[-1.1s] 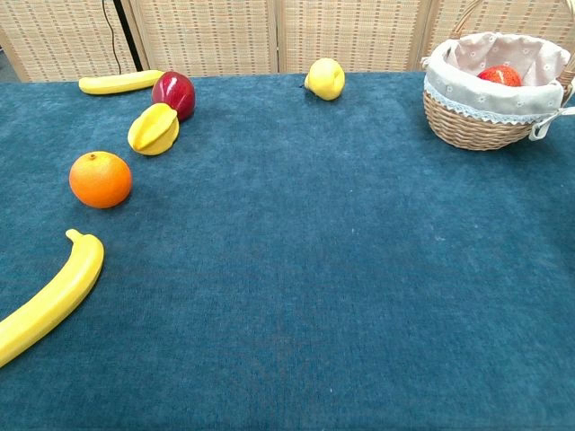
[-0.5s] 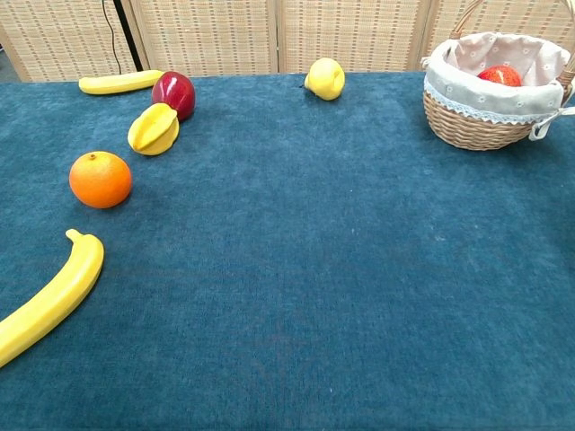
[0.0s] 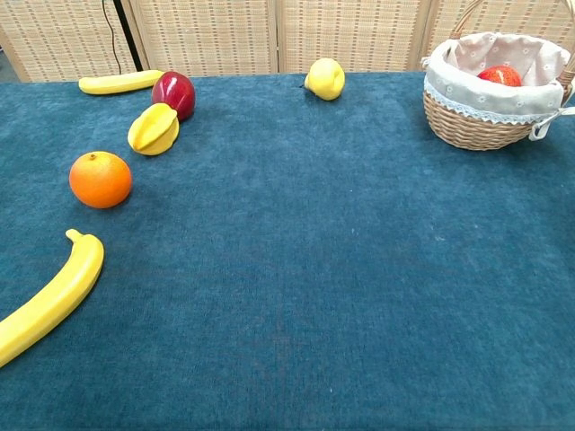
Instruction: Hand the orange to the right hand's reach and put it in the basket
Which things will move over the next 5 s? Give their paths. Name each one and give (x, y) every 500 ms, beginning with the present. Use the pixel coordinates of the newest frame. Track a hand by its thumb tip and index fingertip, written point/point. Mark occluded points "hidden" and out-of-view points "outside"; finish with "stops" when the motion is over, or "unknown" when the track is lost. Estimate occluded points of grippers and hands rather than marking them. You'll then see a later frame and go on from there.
orange: (101, 180) (101, 180) (95, 185) (87, 191) (79, 175) (186, 133) (295, 175) (334, 191) (334, 196) stops
left robot hand: outside (50, 209)/(65, 113) (79, 215)/(97, 138) (89, 222)/(111, 169) (97, 204)/(101, 150) (199, 170)/(213, 109) (303, 209)/(318, 153) (339, 218)/(356, 158) (308, 201)/(338, 109) (184, 173)/(219, 64) (0, 166)/(19, 59)

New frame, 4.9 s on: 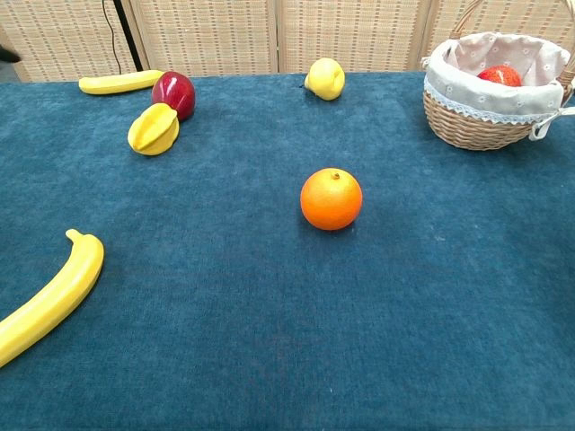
orange: (331, 198) (331, 198) (331, 198) (333, 204) (347, 208) (376, 154) (409, 52) (441, 20) (491, 6) (518, 32) (472, 63)
right robot hand: outside (449, 253)/(400, 132) (358, 260)/(312, 156) (321, 257)/(291, 184) (318, 253)/(311, 217) (340, 198)/(339, 164) (369, 99)/(370, 65) (411, 68)/(405, 36) (473, 50)/(459, 18) (518, 55)/(488, 12) (512, 57)/(482, 9)

